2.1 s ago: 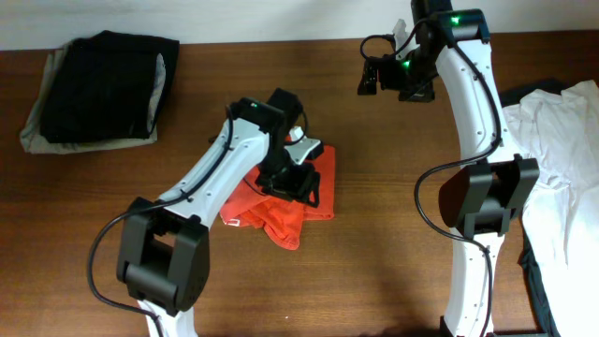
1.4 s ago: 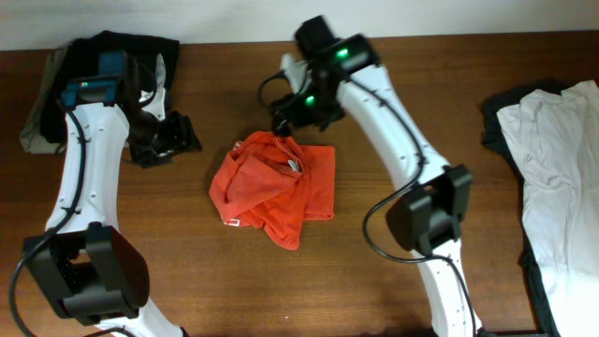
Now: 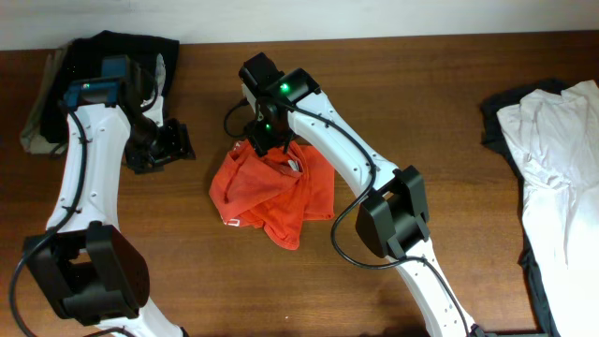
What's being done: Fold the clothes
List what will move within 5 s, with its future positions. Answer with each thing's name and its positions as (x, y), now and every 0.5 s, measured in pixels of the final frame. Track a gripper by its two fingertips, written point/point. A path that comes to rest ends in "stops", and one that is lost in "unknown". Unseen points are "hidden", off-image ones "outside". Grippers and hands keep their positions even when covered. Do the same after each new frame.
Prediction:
red t-shirt with white lettering: (273, 185) (273, 185) (282, 184) (290, 183) (301, 180) (303, 180) (303, 180) (304, 180) (306, 181) (317, 188) (344, 204)
robot's right gripper: (256, 148)/(280, 136) (260, 147)/(278, 138) (296, 136)/(297, 135) (339, 142)/(354, 139) (359, 141)/(400, 135) (357, 129)/(401, 124) (304, 164)/(335, 148) (304, 178)/(315, 170) (320, 187)/(320, 187) (332, 191)/(333, 190) (365, 194)/(366, 194)

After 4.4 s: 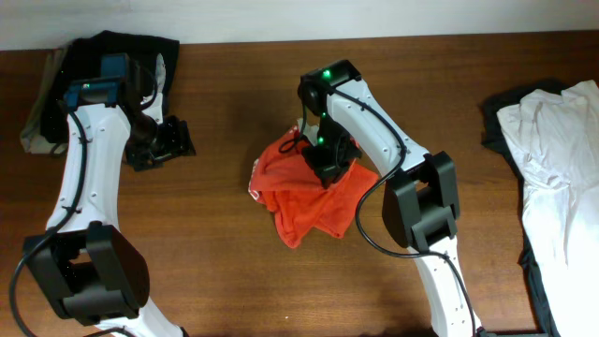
red t-shirt with white lettering: (312, 184) (339, 201) (360, 215) (362, 218) stops
robot's right gripper: (327, 187)/(327, 187) (359, 184)/(359, 183) (388, 233)/(388, 233) (372, 241)/(402, 236) (409, 210)/(443, 216) (415, 195)/(450, 203) (391, 184)/(428, 191) (390, 192)/(406, 193) (423, 202)/(424, 203) (414, 223)/(436, 226) (425, 203)/(461, 212)

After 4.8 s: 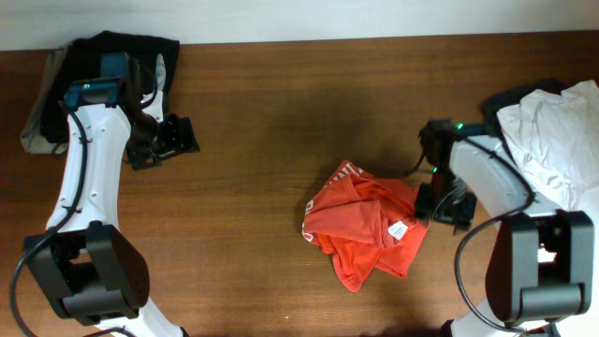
red t-shirt with white lettering: (365, 221) (365, 221) (365, 221) (370, 228) (378, 245) stops
robot's left gripper: (163, 162)/(197, 149) (163, 163)/(197, 150) (162, 163)/(197, 150) (162, 163)/(197, 150) (162, 162)/(198, 149) (163, 161)/(202, 146) (221, 161)/(262, 154) (283, 187)/(317, 186) (305, 209)/(333, 203) (322, 218)/(346, 208) (342, 224)/(356, 221)
robot's right gripper: (427, 228)/(453, 234) (380, 210)/(415, 211) (357, 229)/(374, 225) (381, 250)/(381, 250) (392, 284)/(394, 284) (379, 266)/(427, 267) (411, 181)/(457, 192) (403, 222)/(438, 231) (401, 216)/(436, 225) stops

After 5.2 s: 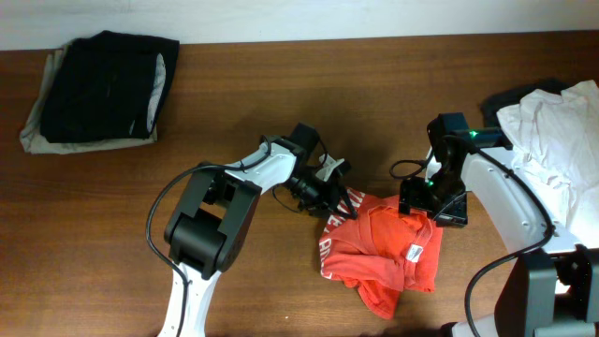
red t-shirt with white lettering: (381, 246) (335, 187) (256, 129) (211, 85) (179, 73) (148, 69) (123, 67) (119, 72) (116, 77) stops
robot's left gripper: (345, 217)/(356, 216) (298, 161)/(299, 160) (214, 110)/(214, 110) (181, 61)/(182, 61) (152, 31)/(152, 31) (110, 40)/(110, 40) (59, 69)/(60, 69) (42, 89)/(76, 74) (73, 65)/(84, 60) (112, 63)/(118, 60) (124, 65)/(132, 62)

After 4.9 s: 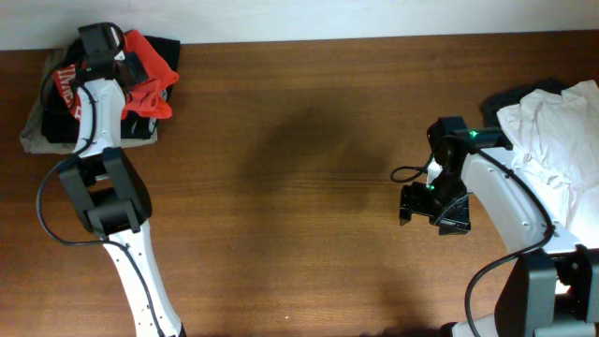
robot's left gripper: (128, 73)/(135, 70) (83, 45)/(95, 39) (81, 95)/(104, 83) (50, 34)/(93, 14) (66, 89)/(115, 67) (162, 117)/(214, 121) (155, 186)/(211, 197) (153, 192)/(210, 202) stops
robot's right gripper: (402, 223)/(439, 232) (402, 223)/(439, 232) (402, 221)/(438, 229) (402, 219)/(438, 227) (430, 235)/(472, 243) (452, 260)/(507, 266) (452, 254)/(508, 260) (452, 254)/(508, 260) (454, 253)/(509, 260) (441, 208)/(494, 210) (424, 201)/(471, 201)

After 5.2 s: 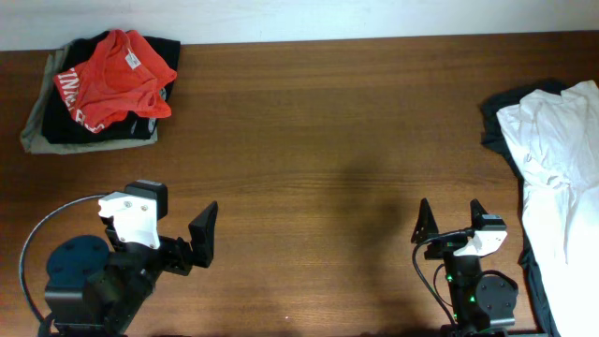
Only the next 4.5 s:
robot's left gripper: (153, 192)/(210, 202) (153, 192)/(210, 202) (155, 199)/(211, 208) (159, 221)/(212, 222) (164, 207)/(213, 208) (151, 217)/(200, 211) (144, 218)/(193, 211) stops
robot's right gripper: (426, 200)/(473, 201) (437, 200)/(484, 206) stops

